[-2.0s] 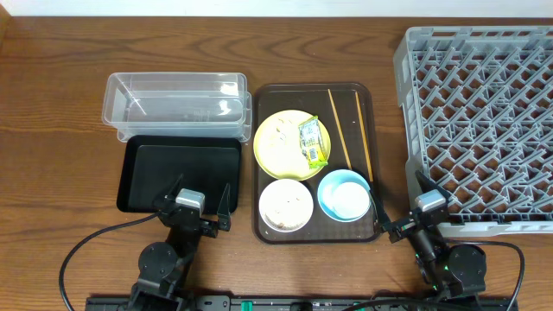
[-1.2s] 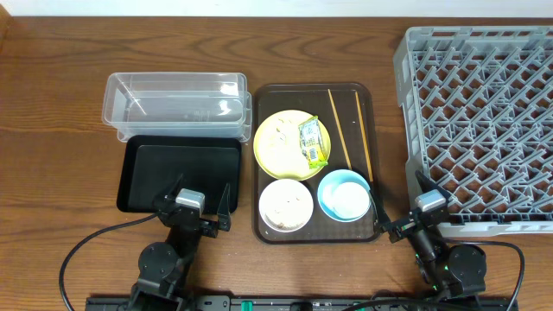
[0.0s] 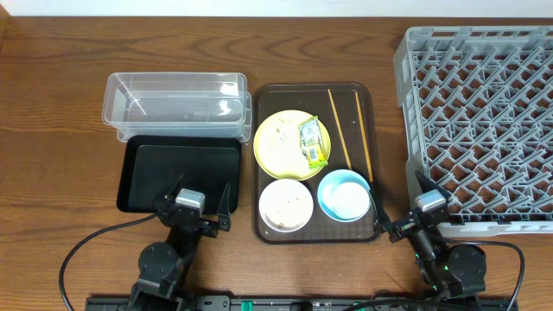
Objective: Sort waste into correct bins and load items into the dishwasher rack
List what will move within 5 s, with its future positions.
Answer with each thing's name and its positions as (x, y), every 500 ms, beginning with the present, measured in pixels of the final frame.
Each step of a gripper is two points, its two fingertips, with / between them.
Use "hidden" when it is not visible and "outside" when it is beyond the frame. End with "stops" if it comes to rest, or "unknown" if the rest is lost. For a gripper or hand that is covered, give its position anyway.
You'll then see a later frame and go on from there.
white cup: (350, 200) (350, 200) (350, 200) (350, 200) (351, 200) (347, 193) (336, 177) (326, 163) (317, 156) (308, 149) (317, 142)
robot's left gripper: (183, 176)/(227, 185) (183, 175)/(226, 184) (178, 158)/(226, 172) (200, 137)/(246, 145) (280, 163)/(314, 173) (325, 190)/(343, 198) (335, 200)/(336, 200) (290, 150)/(291, 150) (277, 142)/(277, 142) (281, 147)/(281, 147) (281, 147)/(281, 147)
robot's right gripper: (370, 192)/(413, 173) (368, 192)/(411, 171) (373, 192)/(416, 164) (365, 165)/(406, 143) (380, 151)/(422, 153) (385, 156)/(426, 166) (385, 155)/(427, 166) (377, 148)/(416, 151) (316, 166)/(331, 132) (301, 168)/(308, 135) (302, 164)/(307, 138)

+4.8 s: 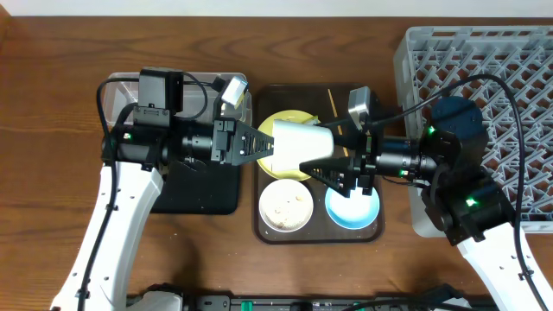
white cup: (302, 145) (340, 136) (377, 128) (419, 170) (452, 203) stops
robot's left gripper: (282, 147)/(282, 147) (281, 147)/(282, 147) (281, 148)/(283, 146) (281, 148)/(283, 146) (280, 147)/(283, 145) (265, 143)/(288, 142) (265, 145)/(289, 147) (274, 152)/(277, 153) (266, 130)/(267, 130) (203, 113)/(229, 107) (277, 123)/(304, 125)
robot's right gripper: (301, 166)/(308, 134) (302, 163)/(308, 137) (386, 143)/(403, 141) (460, 187)/(483, 204) (445, 186)/(479, 212) (428, 149)/(460, 165) (390, 160)/(421, 166) (379, 160)/(408, 166) stops

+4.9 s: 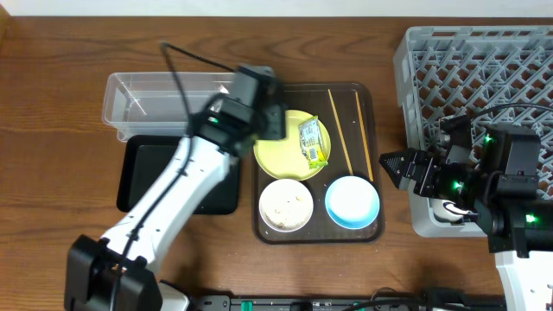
yellow-green snack wrapper: (313, 143) (313, 143) (306, 144) (303, 144) (302, 144) (247, 126) hidden hidden hidden hidden (202, 107)
robot's left gripper: (259, 117)/(286, 117) (300, 153)/(320, 153) (302, 149)/(303, 149) (288, 140)/(312, 138) (302, 149)/(303, 149) (251, 97)/(252, 97) (203, 104)/(232, 95) (233, 124)/(244, 123) (216, 105)/(217, 105) (196, 97)/(213, 95) (256, 165)/(274, 165)

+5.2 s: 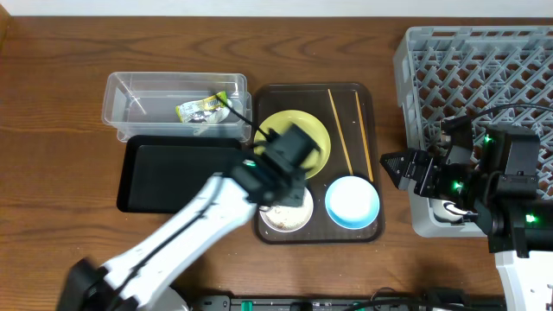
white bowl: (286, 205) (285, 205) (283, 205) (264, 187) (226, 164) (227, 166) (228, 157) (216, 157) (216, 162) (214, 163) (220, 166)
leftover rice: (286, 207) (285, 207) (283, 207) (264, 190) (221, 173) (210, 186) (212, 186) (210, 184) stops
robot's left gripper: (279, 190)/(296, 192) (301, 211)/(314, 213) (306, 211)/(307, 212) (290, 181)/(291, 181) (231, 159)/(231, 158) (225, 157)/(225, 156) (223, 150)/(223, 150) (209, 151)/(209, 151) (210, 157)/(210, 156) stops

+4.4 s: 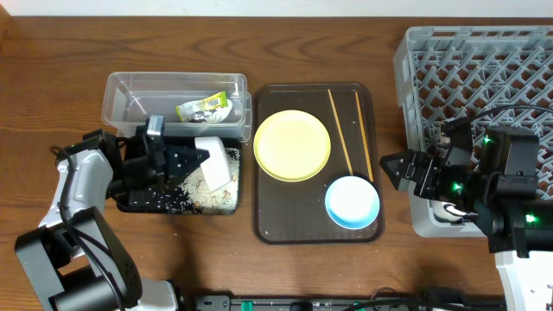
white bowl: (213, 162) (219, 166) (238, 177) (270, 198) (275, 203) (279, 207) stops
robot's left gripper: (208, 156)/(208, 155) (210, 156)/(210, 156) (250, 178)/(250, 177) (299, 208)/(300, 208) (284, 198)/(311, 201) (234, 153)/(270, 154) (203, 154)/(246, 157) (177, 142)/(223, 143) (157, 155)/(203, 159) (170, 173)/(212, 179) (175, 175)/(215, 181)

